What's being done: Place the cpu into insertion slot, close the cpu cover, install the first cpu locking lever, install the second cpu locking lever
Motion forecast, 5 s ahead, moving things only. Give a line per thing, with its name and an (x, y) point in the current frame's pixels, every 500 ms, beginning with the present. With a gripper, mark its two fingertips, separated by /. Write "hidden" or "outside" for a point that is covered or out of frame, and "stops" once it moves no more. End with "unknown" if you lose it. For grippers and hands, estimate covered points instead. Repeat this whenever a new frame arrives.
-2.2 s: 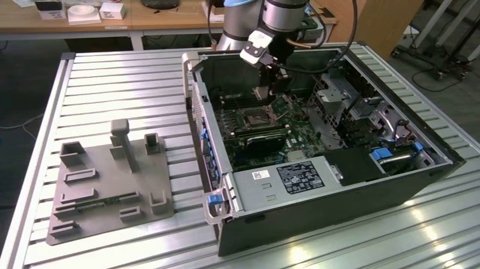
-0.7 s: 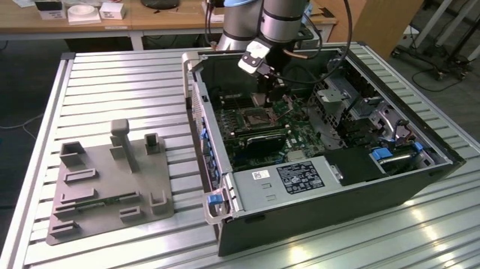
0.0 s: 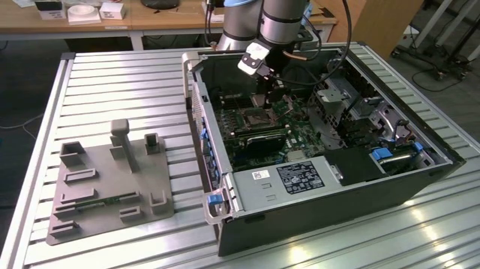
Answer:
silver CPU chip: (261, 100) (261, 100) (261, 101) (260, 102) (260, 105) (259, 108) (259, 109) (258, 111) stops
gripper: (267, 110)/(261, 98) (267, 110)/(261, 98) (267, 110)/(261, 98) (266, 113)/(260, 101) (265, 115)/(259, 103) (264, 117)/(259, 105) (263, 119)/(258, 107) (263, 121)/(257, 109) stops

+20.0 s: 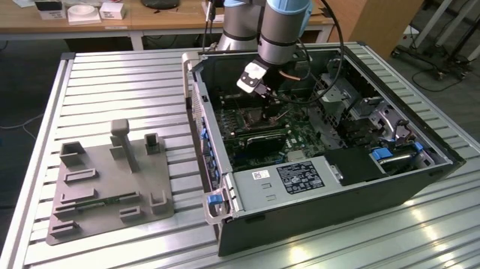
gripper: (264, 123)/(258, 109) (264, 122)/(258, 108) (265, 120)/(258, 107) (263, 118)/(259, 110) (262, 116)/(260, 112) (261, 114)/(261, 114) stops

